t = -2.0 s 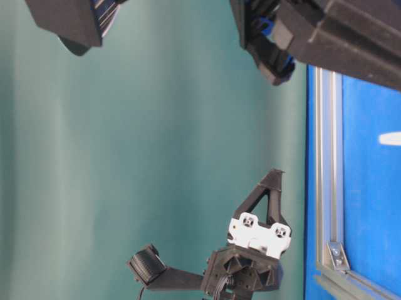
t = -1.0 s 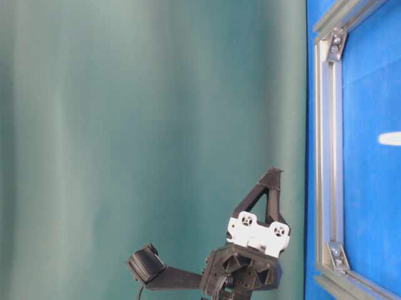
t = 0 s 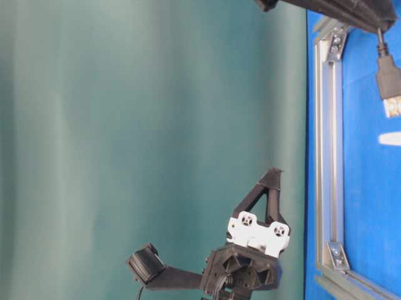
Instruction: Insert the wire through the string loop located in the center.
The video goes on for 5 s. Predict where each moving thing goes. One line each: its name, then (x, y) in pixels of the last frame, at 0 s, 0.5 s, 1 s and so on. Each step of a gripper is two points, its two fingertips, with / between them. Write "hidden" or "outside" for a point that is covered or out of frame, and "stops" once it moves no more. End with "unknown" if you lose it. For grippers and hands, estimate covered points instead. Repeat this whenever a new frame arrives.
black USB wire: (388, 80) (390, 81) (391, 82) (391, 82) (393, 83) (396, 95) (397, 123) (397, 150) (398, 166) stops
left gripper: (274, 168)/(279, 170) (273, 168)/(278, 170) (273, 167)/(278, 169) (273, 167)/(278, 169) (273, 167)/(278, 169) (273, 167)/(278, 169) (274, 166)/(279, 168) (275, 164)/(280, 166) (284, 166)/(290, 169) (306, 173)/(315, 177) (328, 180)/(340, 185)
right gripper: (378, 31)/(388, 26) (380, 32)/(390, 28) (382, 34)/(391, 29) (382, 34)/(391, 29) (385, 36)/(394, 31) (391, 51)/(399, 46) (393, 79)/(400, 75) (396, 106)/(400, 103) (397, 123)/(400, 121) stops

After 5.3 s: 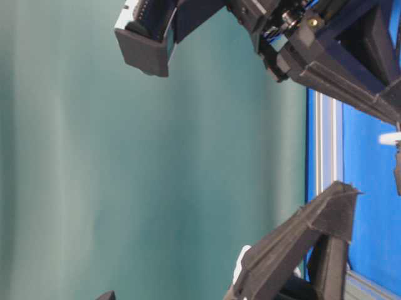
left gripper: (341, 184)/(354, 189) (336, 178)/(371, 198) (335, 177)/(373, 198) (367, 175)/(400, 192) (395, 168)/(400, 186) (398, 168)/(400, 185) (397, 167)/(400, 185) (397, 166)/(400, 181) (400, 161)/(400, 165) outside outside
right gripper: (397, 123)/(400, 121) (397, 123)/(400, 121) (397, 123)/(400, 121) (397, 123)/(400, 121) (397, 123)/(400, 121) (397, 123)/(400, 121) (397, 123)/(400, 121) (398, 123)/(400, 120) (400, 121)/(400, 118) (394, 122)/(400, 103) (385, 121)/(400, 93)

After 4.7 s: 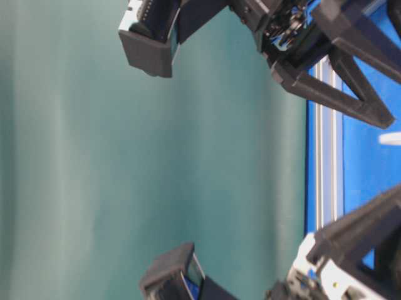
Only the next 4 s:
right gripper: (389, 124)/(400, 94) (382, 120)/(400, 92) (375, 118)/(400, 91) (369, 118)/(400, 91) (351, 115)/(385, 88) (313, 110)/(344, 82) (275, 104)/(303, 76) stops

